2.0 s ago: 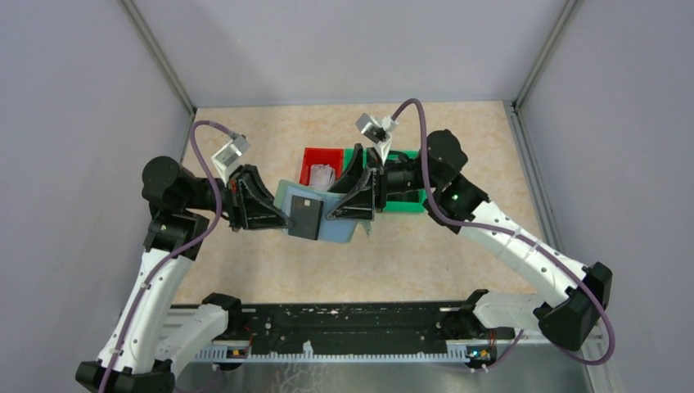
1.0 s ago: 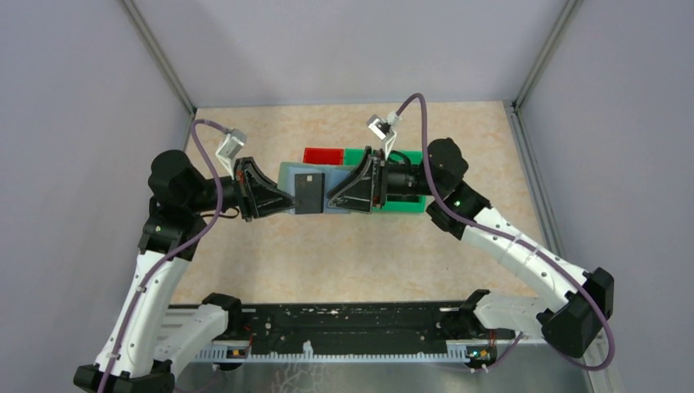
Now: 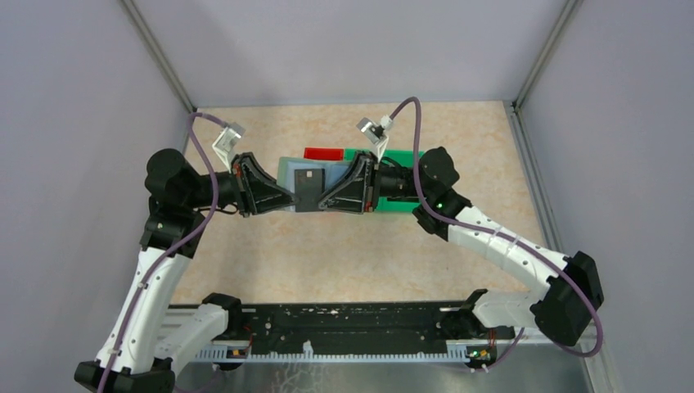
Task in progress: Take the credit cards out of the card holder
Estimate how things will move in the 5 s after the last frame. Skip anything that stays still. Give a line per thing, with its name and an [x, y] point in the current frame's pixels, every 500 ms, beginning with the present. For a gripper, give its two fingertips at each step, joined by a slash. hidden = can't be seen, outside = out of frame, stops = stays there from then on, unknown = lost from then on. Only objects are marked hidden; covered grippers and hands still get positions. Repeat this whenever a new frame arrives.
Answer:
robot's right gripper: [317, 205]/[316, 202] [326, 207]/[325, 200] [321, 203]/[320, 196] [314, 195]/[313, 194] [316, 196]/[315, 196] [319, 199]/[319, 198] [319, 198]/[318, 196] [318, 195]/[317, 194] [318, 191]/[317, 191] [321, 189]/[321, 189] [327, 189]/[327, 188]

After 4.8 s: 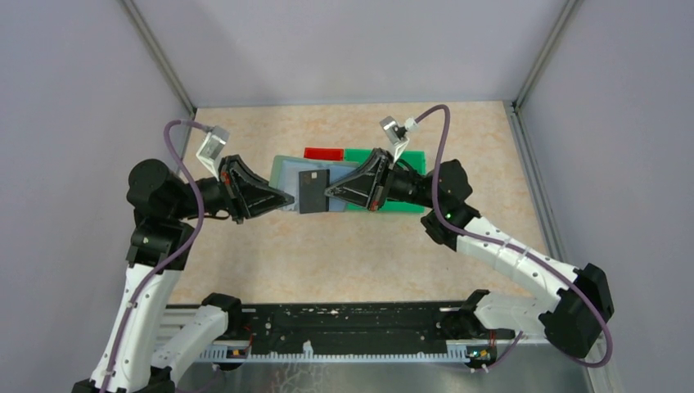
black credit card: [313, 191] [320, 189] [322, 189] [333, 186] [359, 174] [395, 178] [401, 183] stops
robot's right gripper: [324, 189]/[324, 189] [331, 188]/[330, 188] [333, 188]/[333, 187] [341, 187]/[341, 186] [371, 174]/[371, 174] [401, 177]/[402, 177] [409, 177]/[409, 177] [400, 176]/[409, 177] [402, 114]/[423, 109] [369, 158]/[374, 141] [343, 192]/[339, 180]

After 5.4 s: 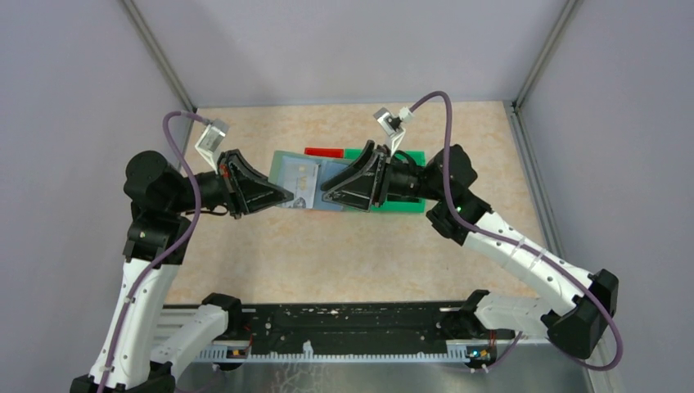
robot's right gripper: [322, 195]/[321, 187] [311, 203]/[310, 197] [305, 197]/[304, 195] [308, 196]/[308, 196] [314, 196]/[314, 193] [311, 191]/[310, 186] [316, 183]/[316, 178] [307, 180]/[307, 178] [302, 171]/[302, 170] [305, 188]/[305, 187] [315, 192]/[315, 191]

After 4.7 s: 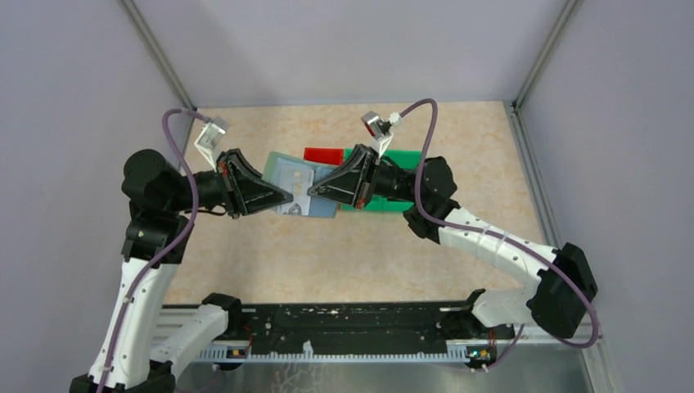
silver credit card: [294, 191] [294, 192] [294, 187] [295, 188] [300, 189] [304, 190] [305, 190] [311, 188] [345, 182] [357, 166] [331, 166]
robot's right gripper: [308, 189]/[307, 189] [318, 192]/[316, 188] [306, 189]/[305, 185] [305, 187]/[305, 186] [312, 188]/[312, 188] [318, 189]/[318, 188] [318, 191]/[316, 186] [313, 187]/[313, 186] [352, 180]/[352, 180] [360, 165]/[360, 165] [331, 168]/[332, 168]

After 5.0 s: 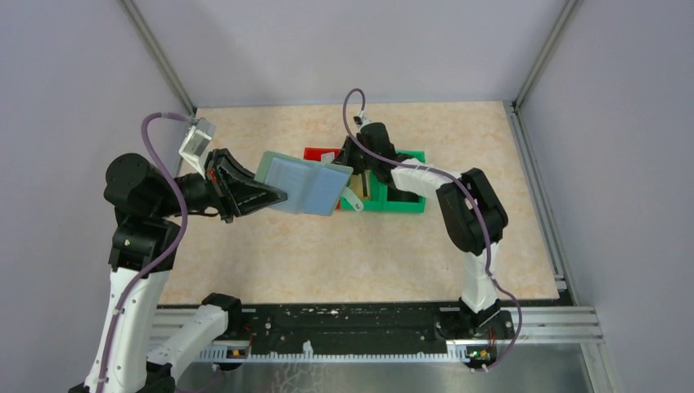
green card holder with blue sleeves: [303, 183] [303, 185] [303, 186] [302, 190] [297, 192] [301, 198] [302, 202] [303, 203] [304, 201] [303, 197] [302, 192]
silver credit card: [330, 166] hidden hidden [322, 178] stops
robot's left gripper: [287, 191]/[287, 191] [286, 192]/[286, 192] [286, 195]/[286, 195] [285, 196]/[285, 196] [286, 193]/[286, 199] [286, 199]/[286, 206] [285, 208]/[284, 213] [285, 211]/[283, 216] [283, 201]/[283, 202] [282, 198]/[282, 198] [280, 194]/[280, 194]
robot's right gripper: [328, 168]/[329, 168] [309, 169]/[325, 172] [363, 128]/[375, 116] [330, 209]/[325, 179] [313, 195]/[313, 194] [318, 202]/[318, 201] [318, 205]/[318, 204] [318, 206]/[318, 205] [319, 203]/[319, 202] [319, 202]/[319, 198] [302, 211]/[304, 189]

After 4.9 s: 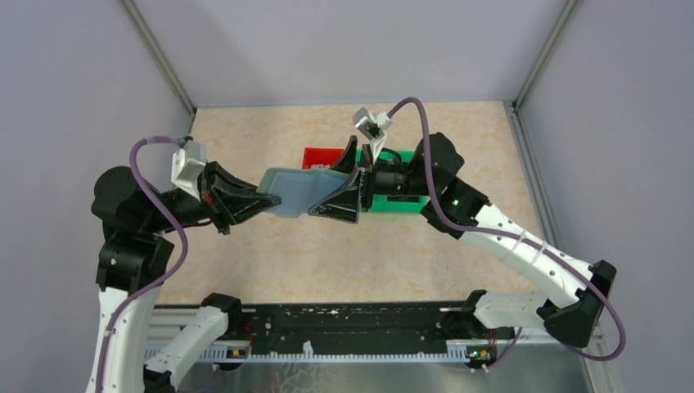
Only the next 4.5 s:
robot's right gripper: [308, 209]/[308, 188] [286, 190]/[295, 177] [301, 186]/[302, 185] [314, 202]/[323, 171] [283, 197]/[300, 175] [298, 184]/[299, 182] [301, 190]/[303, 188] [307, 193]/[308, 191] [307, 198]/[307, 196] [309, 201]/[313, 187]

